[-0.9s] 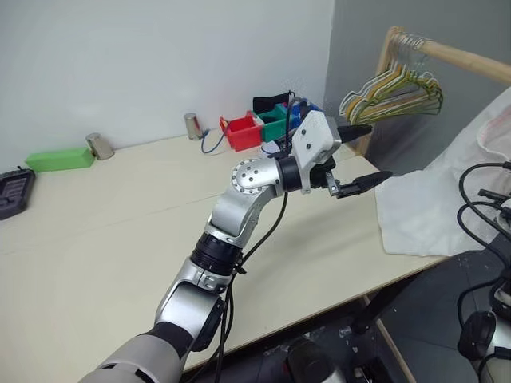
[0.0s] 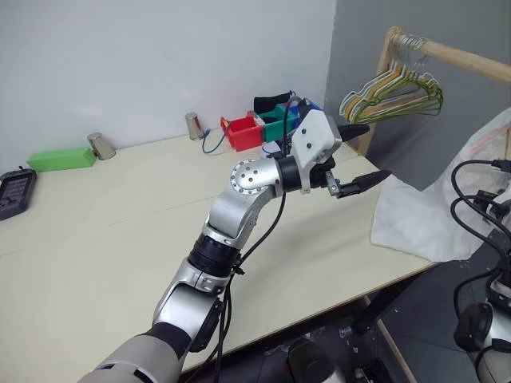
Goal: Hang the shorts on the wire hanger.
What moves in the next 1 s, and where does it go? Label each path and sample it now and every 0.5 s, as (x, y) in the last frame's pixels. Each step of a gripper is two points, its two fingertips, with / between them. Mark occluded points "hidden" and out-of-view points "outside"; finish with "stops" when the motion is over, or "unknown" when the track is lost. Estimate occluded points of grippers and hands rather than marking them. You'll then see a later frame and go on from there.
white shorts: (458, 196) (453, 205) (435, 209)
yellow wire hanger: (509, 150) hidden (495, 152)
left gripper: (370, 128)/(391, 172) (355, 130)/(376, 172) (310, 132)/(334, 164)

